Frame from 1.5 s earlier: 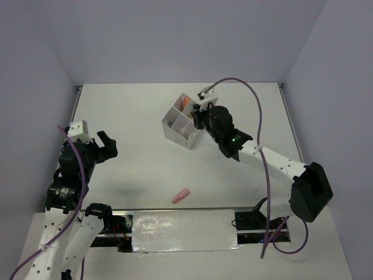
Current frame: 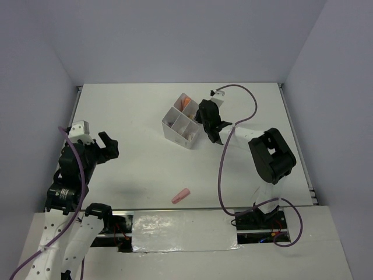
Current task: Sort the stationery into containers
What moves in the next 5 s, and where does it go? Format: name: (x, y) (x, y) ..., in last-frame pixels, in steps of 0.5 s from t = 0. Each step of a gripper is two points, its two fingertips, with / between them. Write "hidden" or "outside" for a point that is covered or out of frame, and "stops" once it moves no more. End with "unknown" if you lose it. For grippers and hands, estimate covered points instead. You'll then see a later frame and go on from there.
robot's right gripper: (199, 111)/(203, 113) (197, 112)/(206, 115) (192, 114)/(208, 119) (182, 161)/(201, 170) (173, 178)/(191, 187) (173, 189)/(188, 196) (183, 191)/(186, 192) (197, 132)/(201, 133) (201, 103)/(206, 103) (198, 106)/(202, 107) (199, 108)/(204, 109)

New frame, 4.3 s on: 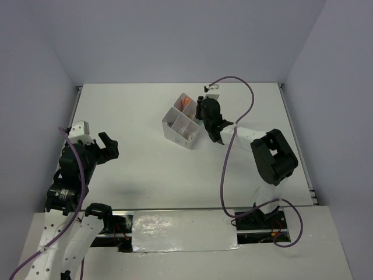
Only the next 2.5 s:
robot's left gripper: (95, 146)/(116, 141) (95, 146)/(116, 141) (95, 146)/(116, 141) (95, 146)/(116, 141) (92, 147)/(113, 141) (77, 149)/(99, 140)
robot's right gripper: (198, 107)/(203, 107) (198, 107)/(203, 107) (200, 109)/(205, 110) (199, 111)/(207, 112) (202, 102)/(223, 102) (251, 133)/(275, 134)

